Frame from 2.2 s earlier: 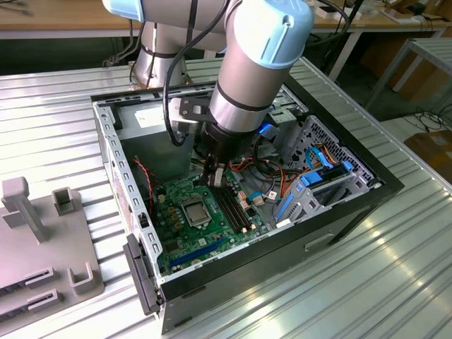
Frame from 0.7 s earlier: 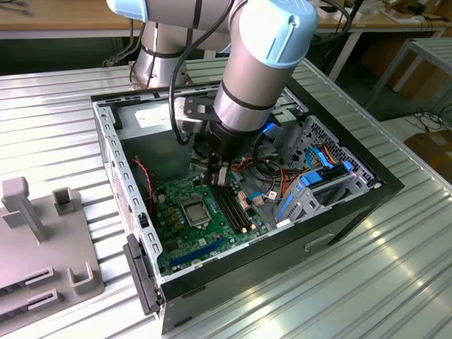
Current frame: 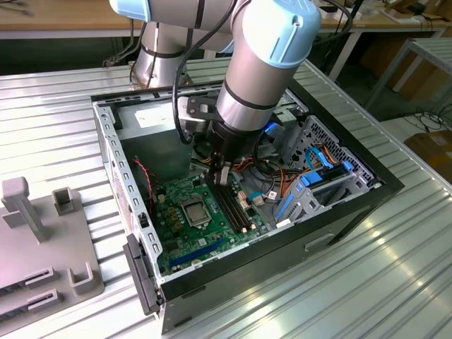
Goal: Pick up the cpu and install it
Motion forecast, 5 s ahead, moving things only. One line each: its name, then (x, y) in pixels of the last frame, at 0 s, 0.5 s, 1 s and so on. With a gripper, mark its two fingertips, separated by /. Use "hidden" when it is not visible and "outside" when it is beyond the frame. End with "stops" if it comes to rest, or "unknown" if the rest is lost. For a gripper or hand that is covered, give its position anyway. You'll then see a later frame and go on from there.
gripper: (211, 182)/(211, 183) (212, 182)/(212, 182) (212, 182)/(212, 182) (212, 182)/(212, 182) (215, 181)/(215, 182) (216, 180)/(216, 181) (217, 180)/(217, 181) (217, 180)/(217, 181) (216, 179)/(216, 179) (212, 175)/(212, 175) (210, 171)/(210, 171)

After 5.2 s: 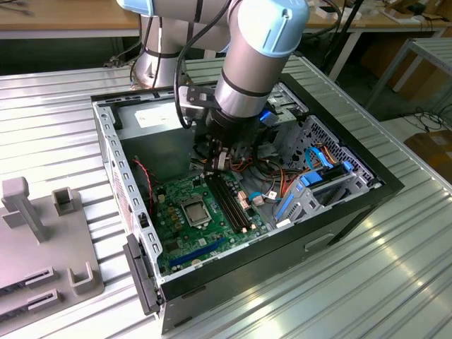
gripper: (210, 170)/(210, 170) (209, 170)/(209, 170) (207, 171)/(207, 172) (212, 177)/(212, 178) (209, 180)/(209, 180) (212, 185)/(212, 185) (215, 189)/(215, 190) (214, 190)/(214, 191) (214, 192)/(214, 192) (214, 193)/(214, 193) (214, 196)/(214, 196)

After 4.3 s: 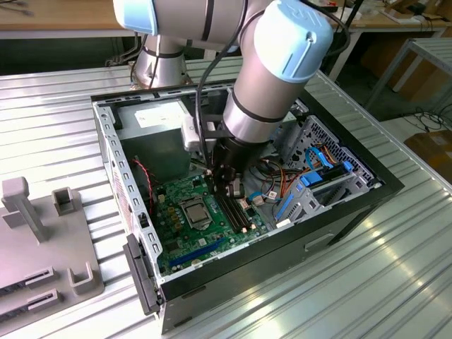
gripper: (214, 192)/(214, 192) (214, 195)/(214, 195) (214, 197)/(214, 197) (215, 199)/(215, 199) (215, 201)/(215, 202) (216, 204)/(216, 205) (215, 206)/(215, 207) stops

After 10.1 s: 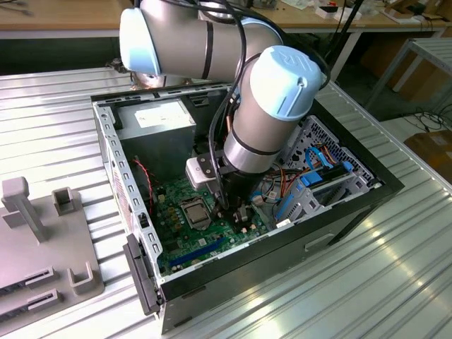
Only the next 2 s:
gripper: (216, 217)/(217, 217) (217, 213)/(217, 214) (217, 208)/(217, 208) (202, 210)/(202, 210) (201, 209)/(201, 210)

